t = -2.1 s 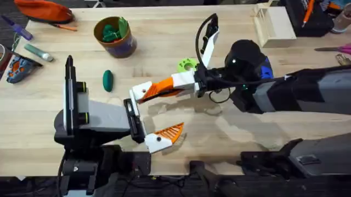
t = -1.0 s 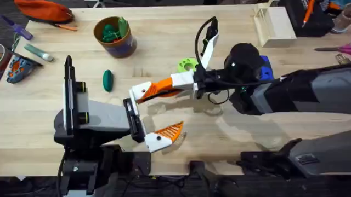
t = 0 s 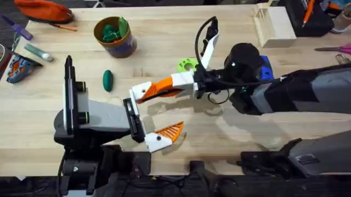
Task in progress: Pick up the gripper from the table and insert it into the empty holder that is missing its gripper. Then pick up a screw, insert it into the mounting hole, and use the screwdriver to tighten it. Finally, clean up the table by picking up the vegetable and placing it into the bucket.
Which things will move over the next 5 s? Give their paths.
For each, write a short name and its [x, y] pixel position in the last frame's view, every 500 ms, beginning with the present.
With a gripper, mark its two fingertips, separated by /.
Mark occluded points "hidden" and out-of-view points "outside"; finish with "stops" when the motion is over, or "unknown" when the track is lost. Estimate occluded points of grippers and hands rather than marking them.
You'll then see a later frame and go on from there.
robot's right gripper: [158, 88]/[158, 88] [156, 80]/[161, 91] [164, 76]/[170, 87] [198, 67]/[206, 80] [222, 47]/[244, 51] [211, 53]/[236, 41] [196, 60]/[215, 46] [192, 66]/[206, 55] [188, 68]/[202, 58] [188, 71]/[201, 63] [188, 71]/[199, 64]

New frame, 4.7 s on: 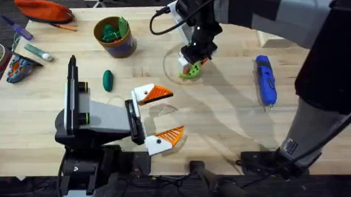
small black screw: [195, 67] [195, 67] [195, 67] [195, 67] [195, 67] [195, 67] [195, 67] [195, 67] [195, 66] [195, 63] [198, 59]
robot's right gripper: [188, 71]/[200, 63] [189, 72]/[200, 65] [190, 72]/[200, 65] [191, 71]/[199, 66] [192, 69]/[198, 66] [194, 67]/[196, 66] [196, 66]/[196, 66] [196, 66]/[196, 66] [196, 66]/[196, 66] [197, 61]/[197, 61] [199, 55]/[199, 55]

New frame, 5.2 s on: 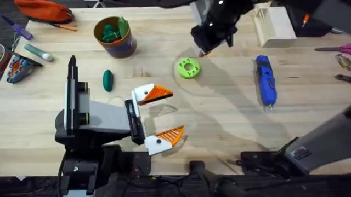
small black screw: [200, 57] [219, 54] hidden hidden hidden hidden hidden hidden hidden hidden hidden
robot's right gripper: [203, 52]/[203, 52] [221, 48]/[221, 48] [209, 55]/[209, 55] [183, 53]/[183, 53] [159, 69]/[159, 69] [147, 76]/[147, 76] [145, 79]/[145, 79] [146, 83]/[146, 83] [145, 83]/[145, 83] [143, 88]/[143, 88] [144, 89]/[144, 89]

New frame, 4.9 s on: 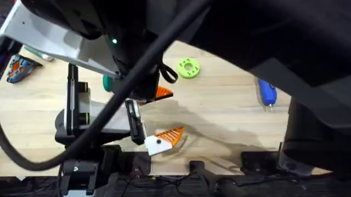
robot's right gripper: [144, 89]/[144, 89] [143, 89]/[143, 89] [144, 89]/[144, 89] [144, 90]/[144, 90] [144, 90]/[144, 90] [143, 92]/[143, 92] [143, 91]/[143, 91] [142, 101]/[147, 76] [142, 102]/[148, 73] [151, 79]/[170, 48] [191, 69]/[221, 45]

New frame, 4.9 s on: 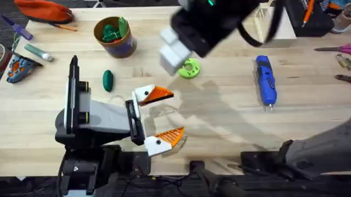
small black screw: [146, 93] [146, 93] [146, 93] [146, 93] [146, 93] [146, 93] [146, 93] [146, 92] [147, 98] [148, 103] [149, 107]
robot's left gripper: [175, 96]/[186, 127] [175, 96]/[186, 127] [175, 96]/[186, 127] [175, 96]/[186, 127] [175, 96]/[186, 127] [175, 96]/[186, 127] [175, 96]/[186, 127] [175, 95]/[186, 126] [176, 100]/[182, 117] [179, 108]/[179, 108] [179, 108]/[179, 108]
robot's right gripper: [180, 63]/[208, 39] [239, 79]/[278, 71] [273, 79]/[314, 85] [263, 74]/[302, 78] [262, 71]/[300, 75] [261, 70]/[299, 75] [261, 70]/[299, 75] [261, 70]/[299, 75] [261, 70]/[299, 74] [261, 70]/[299, 74] [272, 63]/[309, 70]

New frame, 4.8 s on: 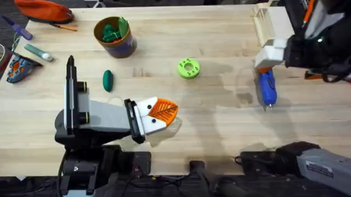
blue electric screwdriver: [267, 82] [267, 82] [267, 82] [267, 82] [267, 82] [267, 82] [267, 82] [267, 82] [265, 82] [265, 83] [270, 72]
robot's right gripper: [266, 69]/[304, 75] [266, 61]/[298, 66] [265, 66]/[293, 70] [258, 68]/[284, 70] [258, 68]/[284, 70] [256, 70]/[281, 70] [254, 73]/[278, 73] [255, 74]/[273, 74] [260, 74]/[265, 74] [263, 75]/[263, 75] [265, 71]/[265, 71]

